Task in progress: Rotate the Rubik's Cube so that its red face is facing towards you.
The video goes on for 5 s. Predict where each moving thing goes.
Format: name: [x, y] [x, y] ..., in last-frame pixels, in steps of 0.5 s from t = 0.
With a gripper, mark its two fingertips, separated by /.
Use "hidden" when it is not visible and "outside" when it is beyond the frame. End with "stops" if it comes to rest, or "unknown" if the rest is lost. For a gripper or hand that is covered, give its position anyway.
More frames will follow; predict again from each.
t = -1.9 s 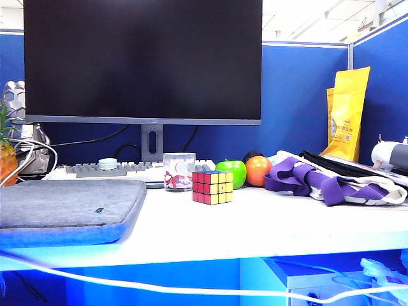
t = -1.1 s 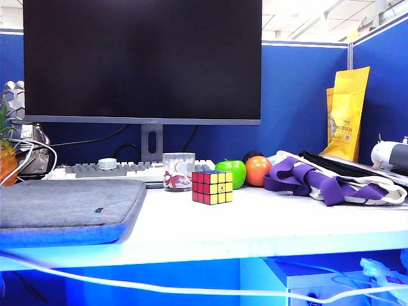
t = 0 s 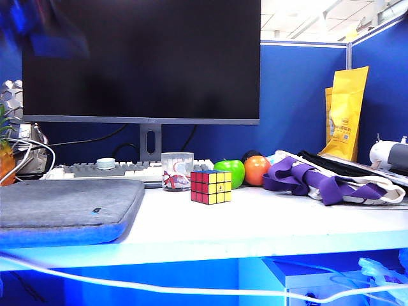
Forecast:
robot's left gripper: [91, 58]/[93, 57] [145, 120]/[146, 119] [184, 128]/[186, 128] [183, 157]/[184, 157] [191, 170]/[192, 170] [196, 178]/[197, 178] [209, 183]/[210, 183] [210, 186]/[211, 186] [211, 193]/[212, 192] [206, 194]/[207, 193] [205, 192]/[206, 191]
robot's right gripper: [391, 31]/[393, 32] [293, 101]/[295, 102] [264, 120]/[265, 121] [244, 144]/[246, 145] [231, 166]/[232, 167] [219, 173]/[220, 174] [227, 177]/[228, 178] [230, 196]/[231, 196] [223, 168]/[224, 169] [229, 183]/[230, 183] [228, 185]/[229, 185]

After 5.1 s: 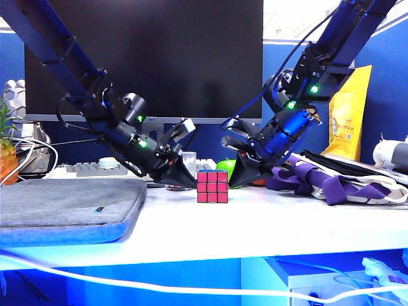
robot's left gripper: [205, 191]/[206, 191] [206, 189]/[207, 188] [191, 193]/[205, 190] [170, 162]/[171, 162] [166, 113]/[167, 112] [158, 106]/[159, 106] [80, 64]/[81, 64] [86, 114]/[87, 114] [85, 113]/[87, 113] [78, 92]/[81, 92] outside
robot's right gripper: [228, 185]/[229, 185] [228, 181]/[229, 182] [229, 183]/[243, 185] [261, 171]/[262, 171] [267, 106]/[268, 107] [319, 60]/[320, 61] [315, 86]/[317, 87] [305, 142]/[307, 142] [306, 142]/[308, 142] [336, 169]/[338, 170] [384, 52]/[386, 53]

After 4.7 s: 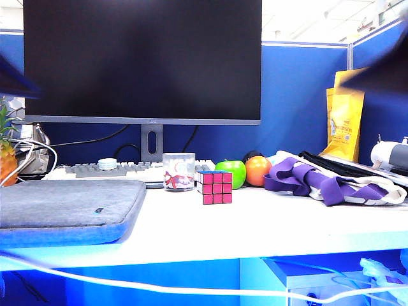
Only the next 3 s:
robot's left gripper: [43, 94]/[46, 94] outside outside outside outside outside outside
robot's right gripper: [345, 87]/[347, 88] outside outside outside outside outside outside

